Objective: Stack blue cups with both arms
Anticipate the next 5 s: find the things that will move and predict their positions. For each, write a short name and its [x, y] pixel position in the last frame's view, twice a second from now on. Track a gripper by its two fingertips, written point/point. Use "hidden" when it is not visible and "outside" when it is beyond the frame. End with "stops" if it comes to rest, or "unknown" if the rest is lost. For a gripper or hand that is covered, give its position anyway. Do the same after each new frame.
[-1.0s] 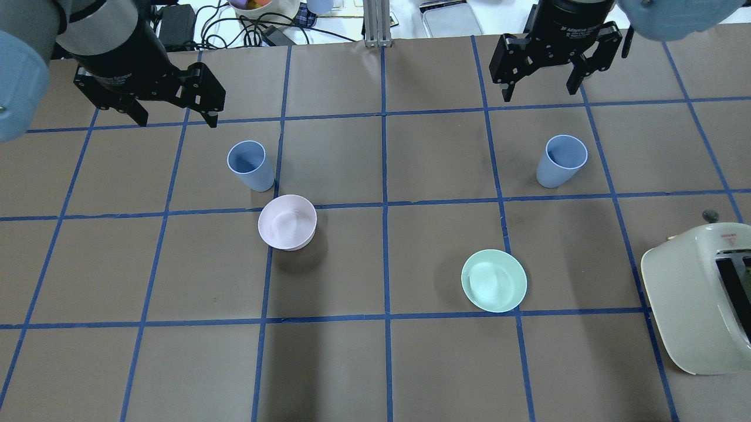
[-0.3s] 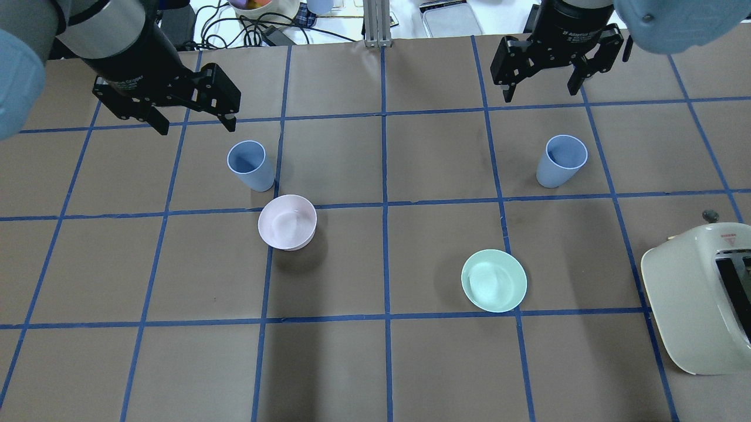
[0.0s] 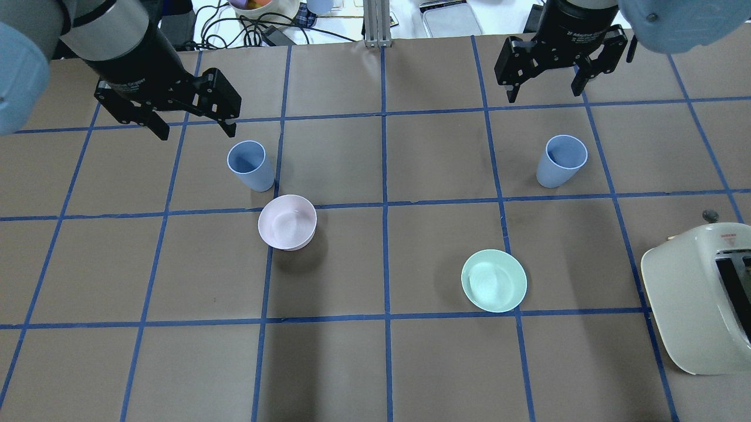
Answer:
blue cup: [251, 165] [251, 165] [251, 165] [251, 165] [283, 162] [326, 157] [370, 151] [382, 149] stops
blue cup: [561, 161] [561, 161] [561, 161] [561, 161] [562, 155] [564, 148] [565, 140] [564, 135] [531, 122] [460, 110] [399, 116]
robot's left gripper: [172, 135]/[232, 132] [211, 131]/[261, 127] [238, 141]/[278, 139] [254, 167]/[279, 166] [277, 152]/[279, 152] [351, 121]/[353, 121] [396, 142]/[398, 141] [384, 143]/[404, 141] [318, 114]/[367, 109] [239, 114]/[301, 111] [193, 123]/[254, 121]
robot's right gripper: [512, 98]/[571, 93] [529, 100]/[587, 95] [559, 127]/[608, 126] [557, 152]/[601, 151] [565, 161]/[586, 160] [578, 151]/[580, 151] [584, 135]/[586, 135] [584, 132]/[586, 132] [558, 121]/[561, 121] [479, 104]/[482, 104] [406, 116]/[408, 116]

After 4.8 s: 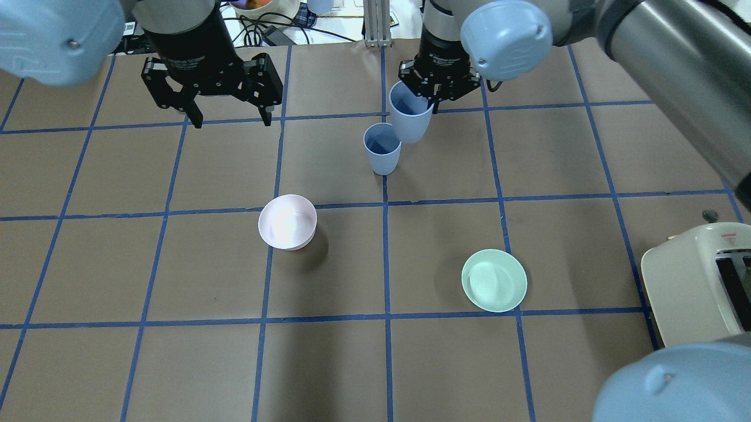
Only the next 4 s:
blue cup: [411, 111] [386, 121] [377, 125] [380, 131] stops
robot's left gripper: [204, 124]/[266, 121] [188, 123]/[248, 121] stops
robot's right gripper: [430, 110]/[433, 110] [397, 120]/[399, 121] [395, 123]/[397, 123] [396, 129]/[399, 130] [403, 103]/[437, 105] [494, 92]/[550, 85] [523, 109]/[582, 100] [518, 85]/[578, 78] [502, 88]/[563, 86]

